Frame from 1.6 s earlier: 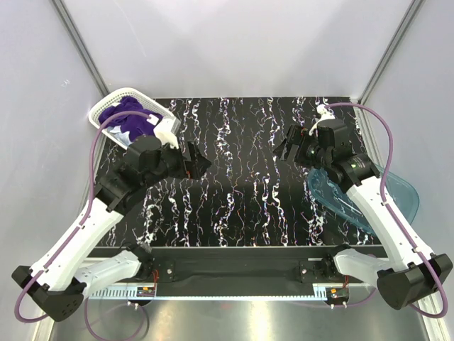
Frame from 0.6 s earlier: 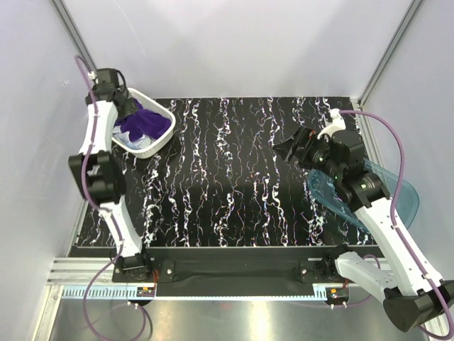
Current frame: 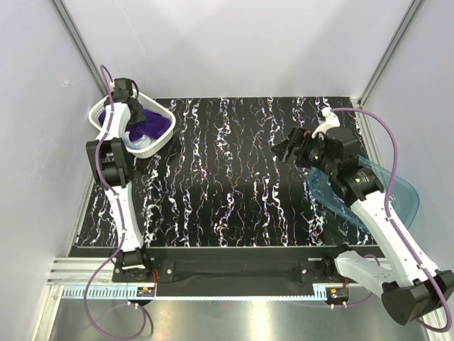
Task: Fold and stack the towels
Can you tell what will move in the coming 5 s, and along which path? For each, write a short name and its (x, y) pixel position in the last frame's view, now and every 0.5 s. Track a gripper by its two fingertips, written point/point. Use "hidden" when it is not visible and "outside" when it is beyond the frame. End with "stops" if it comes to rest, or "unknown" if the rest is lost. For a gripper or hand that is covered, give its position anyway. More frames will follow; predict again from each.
purple towel: (133, 121) (133, 121) (133, 121) (133, 121) (133, 121) (139, 103) (166, 148) (205, 199) (212, 201) (214, 201) (216, 202)
robot's left gripper: (134, 124)/(140, 122) (131, 105)/(131, 105) (134, 116)/(138, 115) (136, 127)/(142, 125) (139, 126)/(139, 126) (145, 74)/(145, 74) (215, 199)/(215, 199) (259, 224)/(260, 225) (180, 177)/(192, 172) (154, 198)/(163, 188) (157, 195)/(167, 185)
robot's right gripper: (273, 148)/(293, 151) (272, 149)/(292, 152) (272, 149)/(292, 152) (271, 149)/(291, 153) (271, 148)/(291, 152) (276, 139)/(297, 144) (277, 149)/(298, 154) (270, 155)/(290, 160) (237, 133)/(247, 134) (188, 164)/(196, 161) (205, 171)/(205, 171)

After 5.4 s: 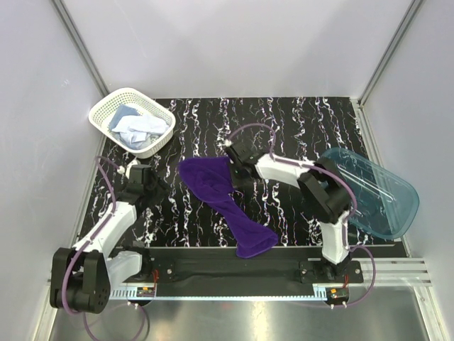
purple towel: (226, 202) (235, 201) (236, 201) (236, 201) (236, 200) (235, 201) (236, 201) (237, 202) (237, 202) (234, 203) (225, 199)
robot's left gripper: (160, 197)/(170, 188) (176, 165)/(186, 159) (200, 149)/(209, 147) (203, 153)/(210, 151) (206, 154)/(206, 154) (179, 153)/(179, 153) (197, 149)/(205, 148) (209, 151)/(217, 151) (214, 154)/(220, 155) (214, 155)/(214, 155) (175, 156)/(175, 156)
robot's right gripper: (235, 186)/(235, 186) (244, 165)/(250, 164) (255, 160)/(267, 162) (254, 169)/(263, 171) (259, 169)/(259, 169) (241, 159)/(241, 159) (254, 169)/(254, 169) (254, 169)/(254, 169) (253, 169)/(253, 169) (251, 168)/(255, 168) (242, 159)/(249, 159)

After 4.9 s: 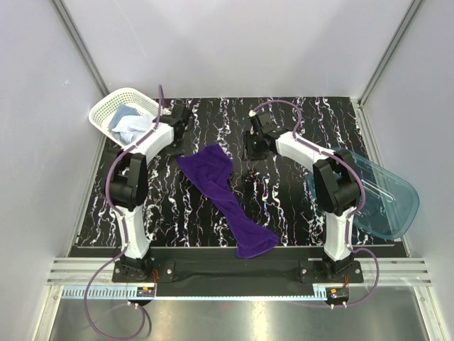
purple towel: (225, 199) (225, 199) (235, 195) (229, 204) (229, 204) (229, 206) (229, 207) (229, 207) (229, 207) (228, 189) (236, 162)
robot's left gripper: (176, 156)/(176, 156) (178, 162)/(178, 162) (191, 150)/(191, 150) (167, 175)/(167, 175) (167, 178)/(167, 178) (167, 180)/(167, 180) (167, 180)/(167, 180) (168, 180)/(168, 180) (169, 179)/(169, 179) (177, 157)/(177, 157) (185, 99)/(185, 99)
robot's right gripper: (244, 159)/(251, 159) (226, 161)/(232, 161) (246, 151)/(246, 151) (231, 170)/(241, 170) (228, 157)/(235, 158) (223, 176)/(230, 175) (228, 177)/(235, 175) (231, 164)/(238, 163) (228, 167)/(232, 167) (240, 156)/(240, 156) (286, 97)/(286, 97)

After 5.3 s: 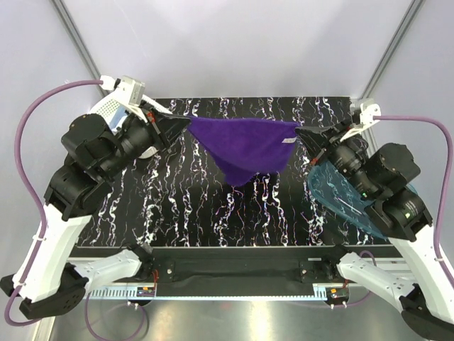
purple towel: (244, 146) (242, 156) (234, 155) (230, 150) (230, 157) (230, 166) (229, 173) stops
robot's left gripper: (190, 117)/(190, 117) (186, 105)/(186, 105) (186, 76)/(186, 76) (196, 93)/(196, 93) (197, 108)/(197, 108) (192, 130)/(192, 130) (193, 162)/(193, 162) (186, 191)/(194, 191) (184, 183)/(192, 181) (192, 176)/(198, 175) (187, 193)/(193, 192)
robot's right gripper: (296, 126)/(296, 126) (316, 116)/(316, 116) (270, 78)/(270, 78) (263, 91)/(263, 91) (263, 111)/(263, 111) (264, 131)/(264, 131) (262, 164)/(262, 164) (265, 190)/(270, 190) (260, 177)/(267, 178) (258, 176)/(263, 177) (265, 200)/(270, 200)

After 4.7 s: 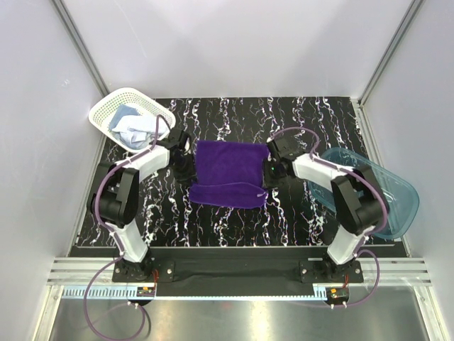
purple towel: (230, 174) (230, 174) (230, 174) (230, 174) (230, 174) (230, 174) (230, 174) (229, 177) (228, 180) (225, 185) (225, 187)
robot's left gripper: (192, 184)/(198, 182) (185, 193)/(190, 192) (189, 191)/(195, 189) (190, 194)/(194, 193) (190, 194)/(192, 194) (192, 191)/(192, 191) (193, 192)/(193, 192) (191, 188)/(191, 188) (186, 200)/(186, 200) (182, 201)/(182, 201) (176, 204)/(180, 203)
robot's right gripper: (261, 188)/(266, 188) (264, 199)/(270, 200) (263, 198)/(268, 199) (263, 197)/(266, 198) (263, 196)/(265, 197) (264, 197)/(265, 198) (265, 199)/(266, 200) (262, 195)/(262, 195) (264, 208)/(264, 208) (259, 210)/(259, 210) (258, 217)/(261, 219)

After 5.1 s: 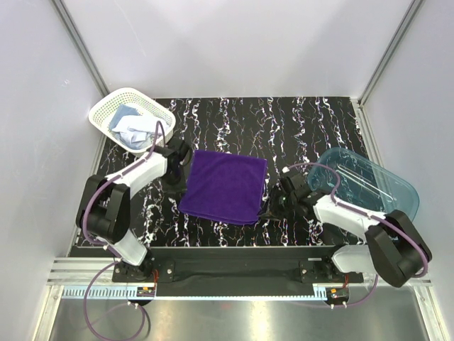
purple towel: (225, 188) (225, 188) (226, 188) (226, 188) (226, 188) (226, 188) (226, 188) (227, 186) (231, 155) (238, 121) (245, 152)
robot's left gripper: (174, 198)/(180, 197) (196, 173)/(202, 172) (197, 143)/(203, 143) (196, 148)/(204, 150) (199, 149)/(203, 151) (200, 151)/(201, 151) (194, 150)/(199, 151) (199, 151)/(199, 151) (198, 127)/(198, 127) (189, 96)/(189, 96) (196, 125)/(196, 125)
robot's right gripper: (258, 215)/(262, 216) (252, 210)/(254, 211) (258, 191)/(264, 193) (257, 157)/(268, 157) (261, 162)/(268, 161) (265, 163)/(265, 163) (264, 160)/(268, 159) (265, 160)/(265, 160) (271, 137)/(271, 137) (286, 103)/(286, 103) (294, 137)/(294, 137)

